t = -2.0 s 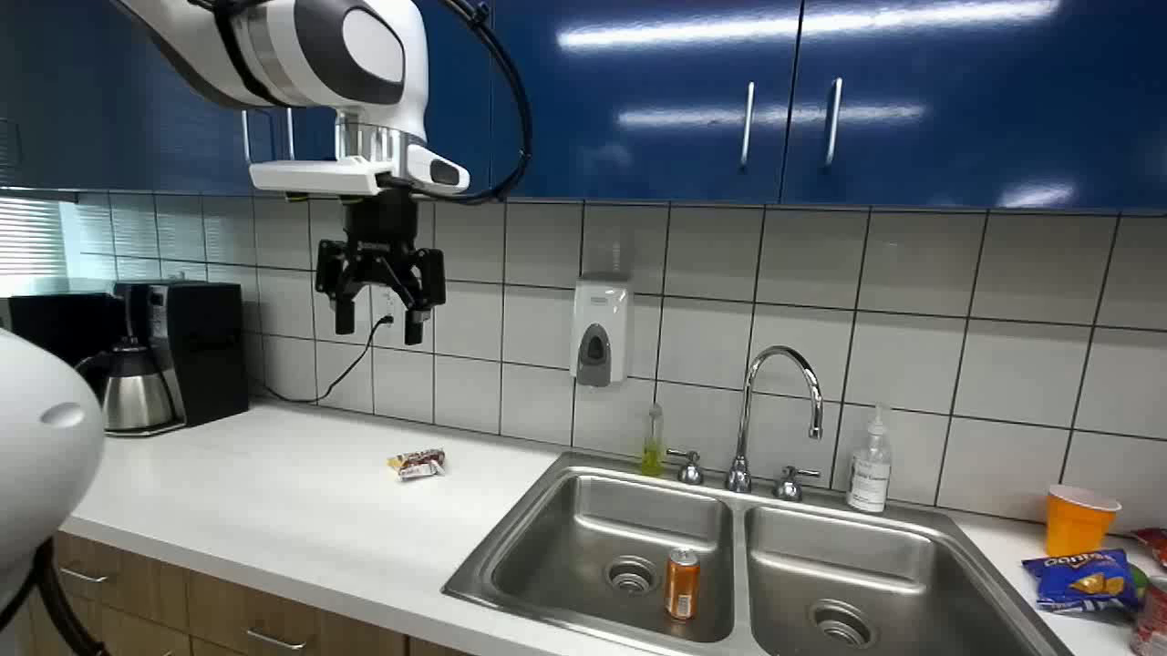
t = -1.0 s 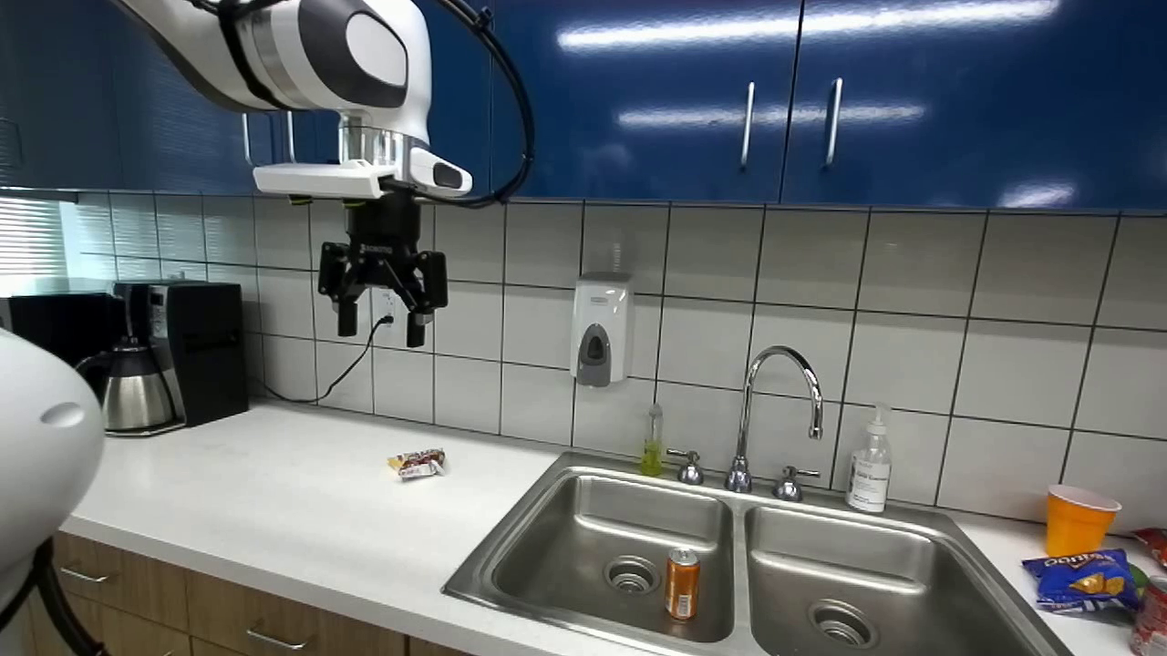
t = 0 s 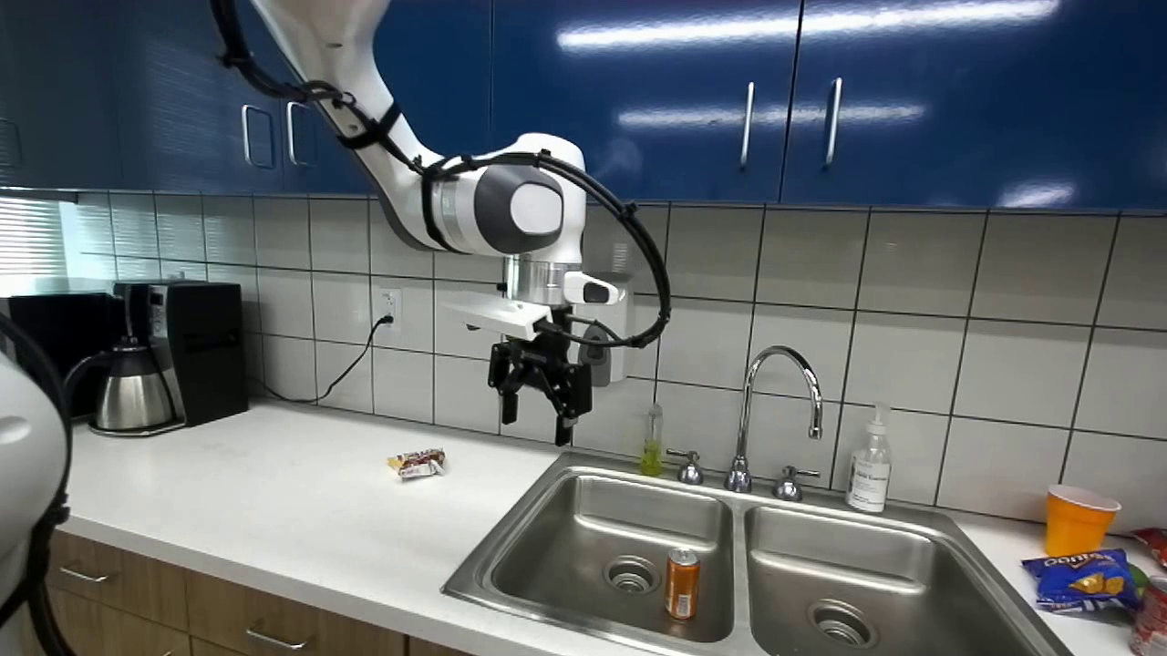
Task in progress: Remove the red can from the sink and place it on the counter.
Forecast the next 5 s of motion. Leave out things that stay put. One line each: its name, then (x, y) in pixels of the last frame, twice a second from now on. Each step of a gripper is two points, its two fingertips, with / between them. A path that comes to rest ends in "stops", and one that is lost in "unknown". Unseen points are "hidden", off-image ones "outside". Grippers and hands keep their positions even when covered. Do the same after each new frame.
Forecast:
gripper: (562, 441)/(509, 423) (637, 486)/(585, 467) (667, 505)/(618, 487) (682, 527)/(635, 510) (699, 550)/(653, 532) (699, 564)/(654, 546) (702, 572)/(658, 554) (703, 579)/(660, 561) (707, 577)/(665, 560) (701, 582)/(670, 569) (699, 579)/(671, 567)

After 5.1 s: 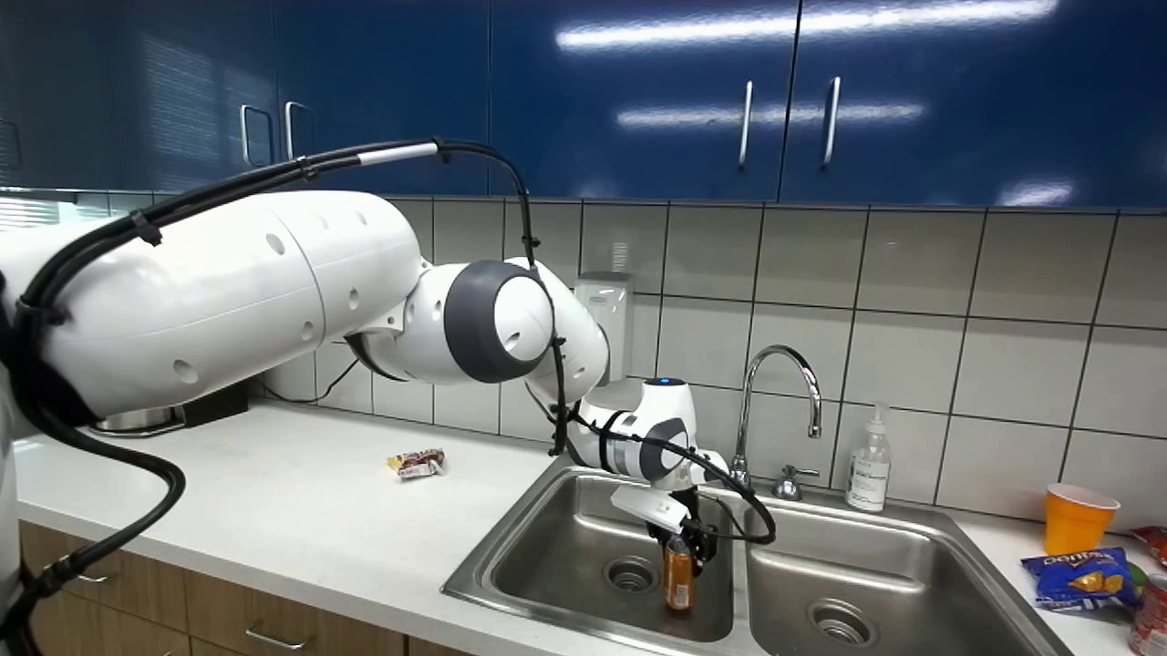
orange-red soda can: (678, 576) (669, 544) (651, 530) (630, 522) (600, 521) (567, 517) (520, 503) (473, 494) (450, 506) (428, 518) (428, 518)
gripper: (698, 574)/(670, 562) (688, 544)/(661, 534) (670, 529)/(643, 519) (654, 523)/(627, 513) (629, 526)/(601, 515) (590, 515)/(559, 504) (546, 499)/(514, 489) (492, 486)/(460, 480) (462, 496)/(430, 490) (451, 511)/(418, 507) (454, 508)/(415, 503)

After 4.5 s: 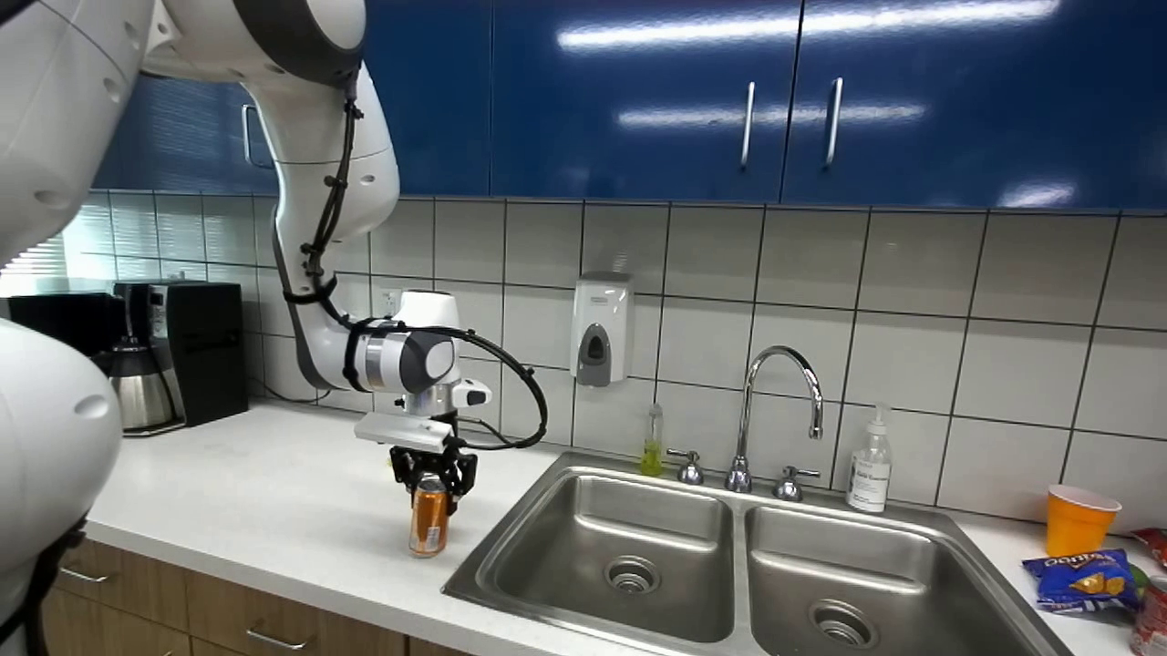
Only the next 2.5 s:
gripper: (451, 511)/(419, 506) (453, 509)/(416, 504) (461, 500)/(412, 494) (464, 481)/(415, 475) (455, 466)/(406, 461) (443, 453)/(392, 448)

